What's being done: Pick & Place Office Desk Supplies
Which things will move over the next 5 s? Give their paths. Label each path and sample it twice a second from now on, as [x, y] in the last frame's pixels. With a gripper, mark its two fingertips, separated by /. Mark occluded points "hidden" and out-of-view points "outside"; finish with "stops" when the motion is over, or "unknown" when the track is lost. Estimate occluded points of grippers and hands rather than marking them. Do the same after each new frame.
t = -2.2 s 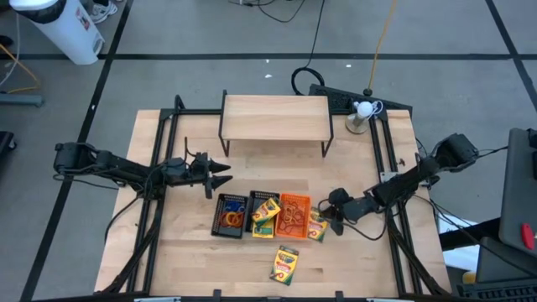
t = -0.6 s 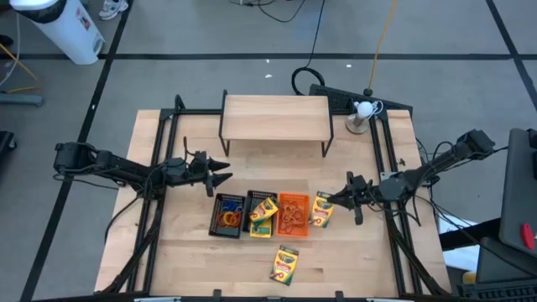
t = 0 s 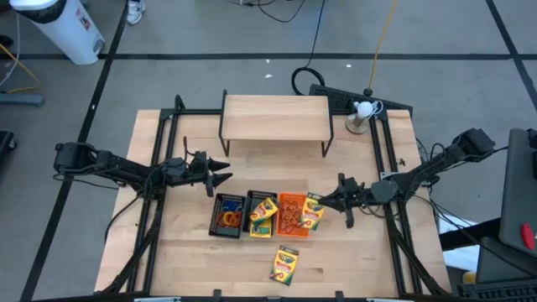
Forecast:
yellow crayon box: [312, 211] [278, 211] [262, 215] [260, 210] stops
robot's left gripper: [231, 166]/[233, 175] [230, 167]/[233, 176] [230, 171]/[232, 179] [231, 174]/[232, 182] [231, 174]/[232, 182] [233, 181]/[232, 192] [254, 218]/[252, 234] [254, 243]/[253, 258] [264, 259]/[263, 274] stops
robot's right gripper: [318, 201]/[318, 201] [283, 198]/[283, 198] [265, 204]/[265, 204] [264, 206]/[264, 202] [268, 219]/[266, 210] [307, 260]/[301, 249] [327, 274]/[321, 262] [325, 262]/[321, 251] [319, 263]/[318, 261] [314, 262]/[314, 262] [305, 267]/[305, 267]

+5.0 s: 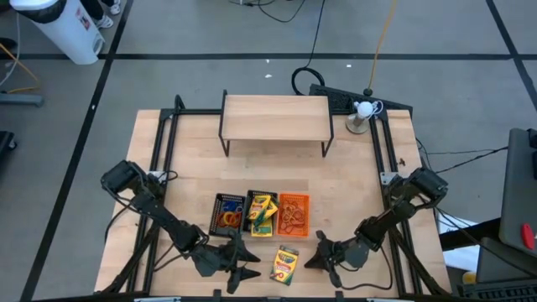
yellow crayon box: [284, 265] [284, 265] [284, 265] [284, 265] [284, 265] [284, 265] [284, 265] [283, 266] [281, 269] [289, 257] [298, 246]
robot's right gripper: [305, 267]/[305, 267] [312, 280]/[312, 279] [310, 294]/[304, 282] [298, 292]/[292, 280] [296, 285]/[291, 275] [295, 284]/[290, 274] [293, 287]/[288, 276] [293, 286]/[288, 276] [289, 288]/[284, 279] [288, 267]/[288, 267] [293, 259]/[293, 259]

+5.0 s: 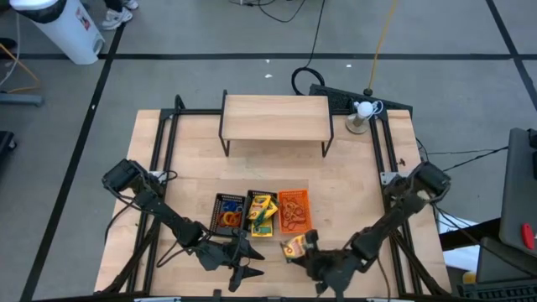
yellow crayon box: [298, 246] [290, 240] [282, 231] [277, 217] [276, 210] [278, 211] [280, 213] [282, 216] [284, 219] stops
robot's left gripper: [265, 259]/[264, 273] [266, 255]/[265, 269] [254, 233]/[255, 248] [230, 220]/[232, 234] [228, 219]/[228, 233] [228, 221]/[229, 233] [229, 223]/[228, 236] [229, 225]/[228, 238] [228, 228]/[227, 240] stops
robot's right gripper: [293, 259]/[293, 259] [293, 261]/[293, 261] [281, 245]/[281, 245] [277, 230]/[277, 230] [273, 221]/[273, 221] [282, 233]/[280, 228] [278, 243]/[273, 229] [276, 231]/[276, 219] [277, 243]/[278, 230] [280, 246]/[283, 234] [277, 234]/[280, 223]

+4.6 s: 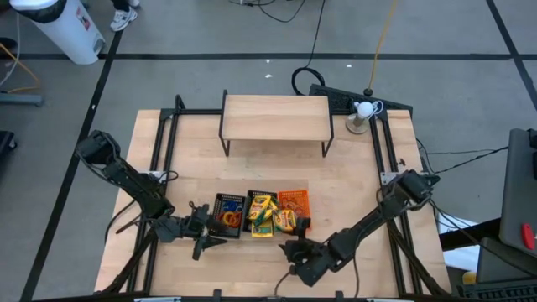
robot's right gripper: [280, 244]/[282, 232] [276, 233]/[280, 221] [275, 230]/[279, 219] [285, 227]/[289, 215] [296, 203]/[296, 191] [291, 200]/[289, 190] [286, 205]/[283, 196] [285, 214]/[282, 205] [286, 217]/[283, 209] [286, 216]/[283, 211] [286, 214]/[286, 214]

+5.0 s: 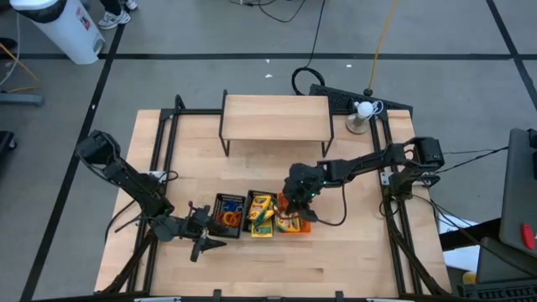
orange plastic basket: [294, 212] [294, 212] [294, 212] [289, 216] [288, 220] stops
robot's right gripper: [286, 214]/[286, 214] [285, 207]/[283, 203] [286, 211]/[283, 201] [283, 217]/[281, 208] [281, 218]/[279, 213] [280, 216]/[280, 216] [281, 217]/[279, 212] [280, 219]/[277, 211] [280, 224]/[276, 217] [280, 229]/[277, 222] [278, 221]/[278, 221]

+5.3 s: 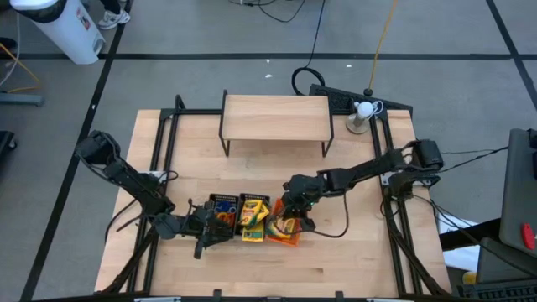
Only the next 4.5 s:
yellow crayon box: [281, 225] [279, 218] [267, 211] [263, 211] [259, 206] [253, 211] [252, 216] [253, 219] [247, 216] [247, 216]
robot's right gripper: [282, 219]/[282, 219] [284, 209]/[284, 209] [275, 204]/[275, 204] [275, 206]/[275, 206] [269, 201]/[269, 201] [261, 206]/[261, 206] [261, 212]/[261, 212] [263, 217]/[261, 211] [264, 211]/[262, 200] [308, 228]/[305, 214]

